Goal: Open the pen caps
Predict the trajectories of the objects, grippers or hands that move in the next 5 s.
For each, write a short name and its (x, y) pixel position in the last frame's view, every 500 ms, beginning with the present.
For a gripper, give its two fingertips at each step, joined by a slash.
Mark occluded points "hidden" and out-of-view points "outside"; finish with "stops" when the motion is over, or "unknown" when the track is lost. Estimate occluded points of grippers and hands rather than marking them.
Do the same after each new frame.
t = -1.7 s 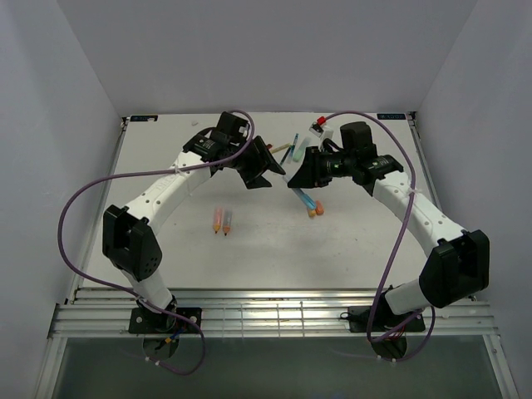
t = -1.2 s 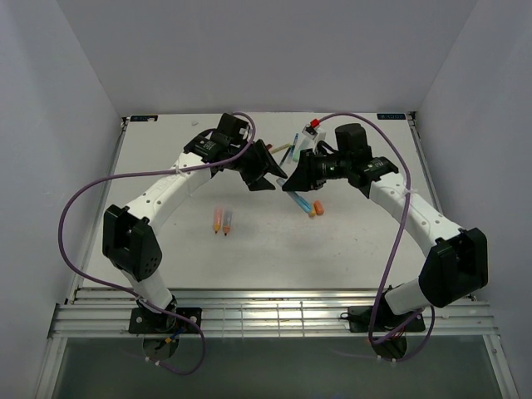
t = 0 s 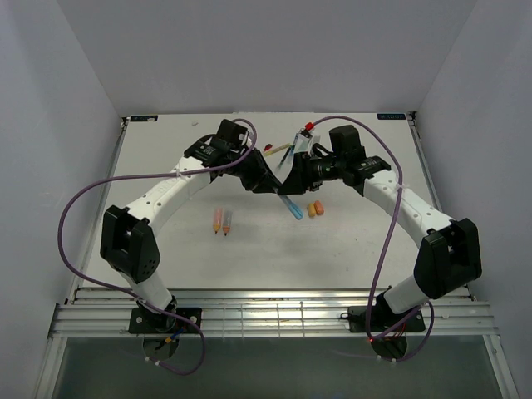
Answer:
blue highlighter: (283, 198) (277, 193) (272, 189) (267, 186) (244, 156) (248, 204) (243, 212) (237, 219) (236, 222) stops
blue highlighter cap: (297, 214) (292, 209) (287, 205) (283, 202) (300, 230) (319, 187) hidden hidden hidden (328, 207) (327, 207)
robot's left gripper: (279, 189)/(282, 187) (270, 180)/(272, 178) (269, 181)/(271, 178) (263, 181)/(266, 178) (236, 147)/(238, 144) (247, 194)/(251, 193) (239, 208)/(242, 208) (237, 209)/(240, 209) (235, 212)/(239, 212) (231, 216)/(241, 217) (232, 206)/(248, 207)
robot's right gripper: (277, 192)/(285, 189) (285, 209)/(292, 206) (282, 207)/(285, 206) (280, 209)/(284, 207) (297, 239)/(301, 238) (315, 193)/(321, 193) (335, 195)/(341, 196) (330, 201)/(336, 202) (327, 207)/(333, 208) stops

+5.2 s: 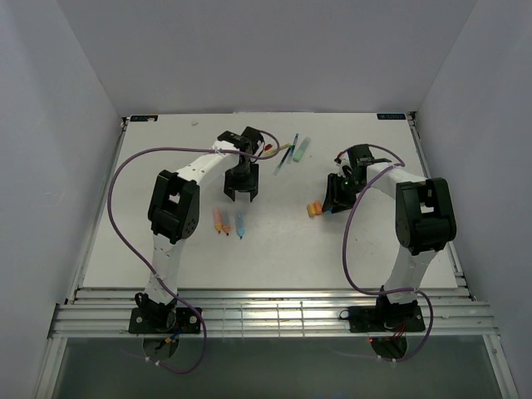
green highlighter: (303, 148) (303, 148) (303, 148) (303, 148) (303, 148) (305, 150) (312, 155) (315, 165) (303, 176) (297, 181) (294, 184)
green highlighter cap: (298, 156) (298, 156) (298, 156) (298, 156) (298, 156) (301, 158) (309, 164) (312, 175) (301, 187) (296, 193) (293, 196)
robot's left gripper: (235, 200)/(250, 200) (245, 162)/(261, 163) (257, 139)/(272, 140) (249, 147)/(264, 148) (239, 139)/(254, 139) (238, 145)/(253, 145) (243, 151)/(256, 151) (256, 172)/(264, 169) (281, 185)/(291, 181) (285, 192)/(295, 188) (288, 196)/(297, 193)
robot's right gripper: (323, 210)/(332, 211) (326, 195)/(337, 197) (317, 158)/(329, 162) (295, 152)/(309, 157) (296, 150)/(308, 154) (301, 151)/(308, 153) (307, 159)/(313, 161) (312, 166)/(317, 168) (301, 174)/(306, 177) (289, 186)/(294, 189) (288, 185)/(292, 188)

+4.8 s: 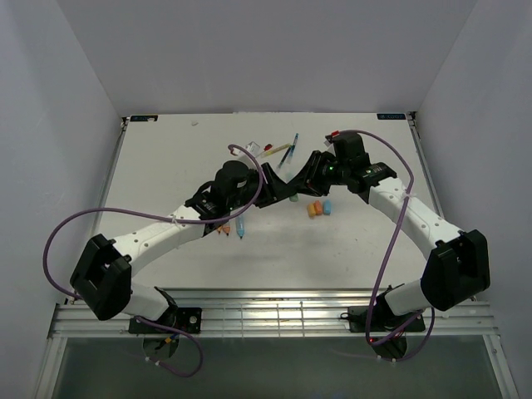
green highlighter: (294, 184) (293, 185) (292, 186) (290, 190) (289, 194) (289, 189) (295, 159) (308, 171) (322, 188) (335, 205) (340, 211)
green highlighter cap: (293, 195) (293, 196) (291, 198) (289, 202) (288, 206) (286, 209) (282, 223) (277, 225) hidden hidden (286, 218)
robot's left gripper: (286, 194)/(295, 191) (290, 198)/(299, 194) (292, 199)/(297, 197) (290, 207)/(294, 205) (288, 213)/(293, 212) (287, 213)/(292, 211) (280, 227)/(284, 226) (275, 230)/(279, 230) (266, 226)/(271, 226) (266, 219)/(272, 219) (290, 218)/(295, 217)
robot's right gripper: (288, 185)/(292, 189) (286, 185)/(290, 188) (286, 186)/(290, 190) (284, 190)/(290, 193) (283, 191)/(287, 193) (283, 188)/(288, 191) (290, 155)/(295, 158) (305, 165)/(310, 167) (330, 195)/(336, 196) (336, 205)/(342, 207) (336, 204)/(341, 205)

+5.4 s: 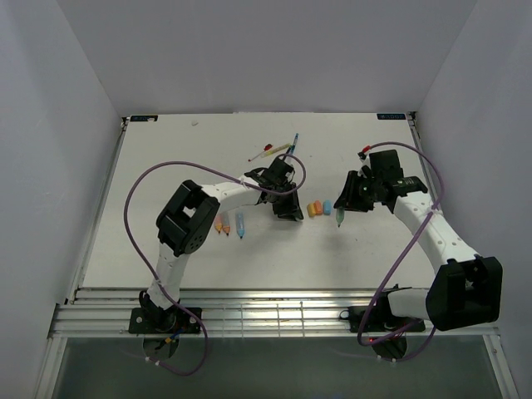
green highlighter: (341, 212) (340, 212) (332, 213) (299, 220) (266, 225) (256, 228) (247, 230) stops
robot's left gripper: (297, 219)/(302, 218) (300, 219)/(308, 217) (294, 218)/(305, 215) (264, 193)/(277, 190) (221, 214)/(234, 208) (212, 223)/(225, 217) (213, 224)/(227, 217) (225, 196)/(242, 192) (263, 160)/(272, 161) (275, 157)/(285, 160) (274, 162)/(284, 166)
robot's right gripper: (336, 206)/(342, 207) (335, 207)/(341, 208) (332, 205)/(337, 207) (291, 213)/(296, 213) (259, 222)/(264, 223) (252, 230)/(257, 230) (240, 225)/(250, 226) (250, 209)/(263, 210) (320, 190)/(334, 193) (330, 212)/(343, 216) (333, 219)/(347, 223)

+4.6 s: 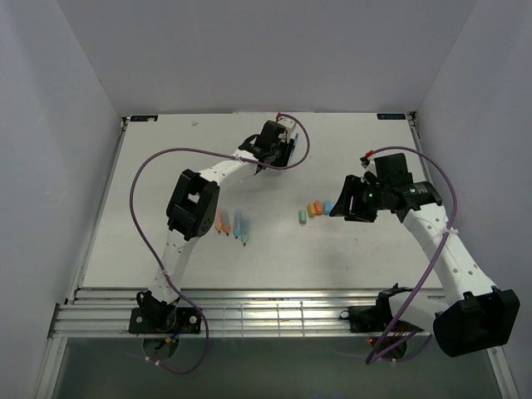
thin dark green pen: hidden hidden (282, 160) (277, 172) (280, 185) (285, 191) (285, 192) (286, 193) (286, 195) (285, 193) (284, 177)
clear pen cap: hidden hidden hidden hidden (274, 207) (276, 208) (278, 210) (279, 211) (280, 212) (279, 214) (269, 229)
robot's left gripper: (276, 159)/(286, 162) (274, 163)/(284, 166) (275, 165)/(279, 166) (267, 181)/(270, 182) (275, 188)/(277, 188) (280, 201)/(282, 201) (280, 202)/(285, 200) (276, 209)/(284, 207) (281, 212)/(286, 210) (283, 213)/(286, 212) (273, 234)/(275, 234)
robot's right gripper: (331, 214)/(344, 218) (333, 219)/(347, 222) (334, 219)/(348, 223) (333, 218)/(347, 222) (306, 207)/(318, 212) (278, 187)/(287, 192) (275, 188)/(276, 189) (277, 189)/(278, 190) (277, 190)/(278, 191) (276, 191)/(277, 192) (274, 165)/(276, 166)

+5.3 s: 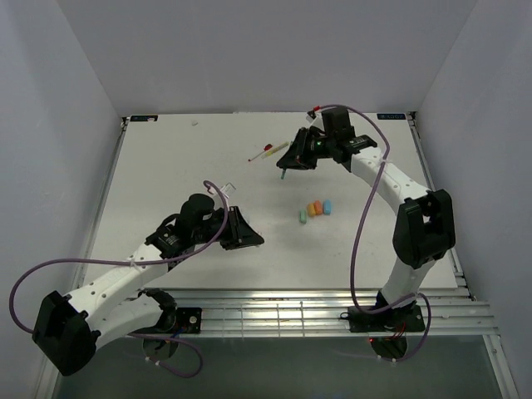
thin dark green pen: (288, 163) (317, 239) (316, 245) (310, 225) (293, 182) (291, 185) (288, 186) (283, 186) stops
clear pen cap: (258, 242) hidden hidden (256, 246) (265, 190) hidden (254, 198) stops
robot's left gripper: (261, 241)/(263, 240) (245, 269)/(248, 267) (250, 264)/(253, 263) (259, 248)/(262, 247) (263, 188)/(266, 187) (257, 189)/(259, 188) (252, 199)/(257, 198) (248, 198)/(257, 197) (253, 158)/(264, 157) (244, 154)/(256, 152) (239, 151)/(250, 148)
robot's right gripper: (278, 164)/(279, 165) (311, 246)/(313, 246) (310, 251)/(311, 251) (303, 229)/(304, 230) (287, 182)/(288, 182) (288, 188)/(290, 189) (286, 188)/(290, 188) (284, 188)/(292, 188) (291, 162)/(302, 163) (293, 149)/(308, 149) (290, 155)/(301, 154)

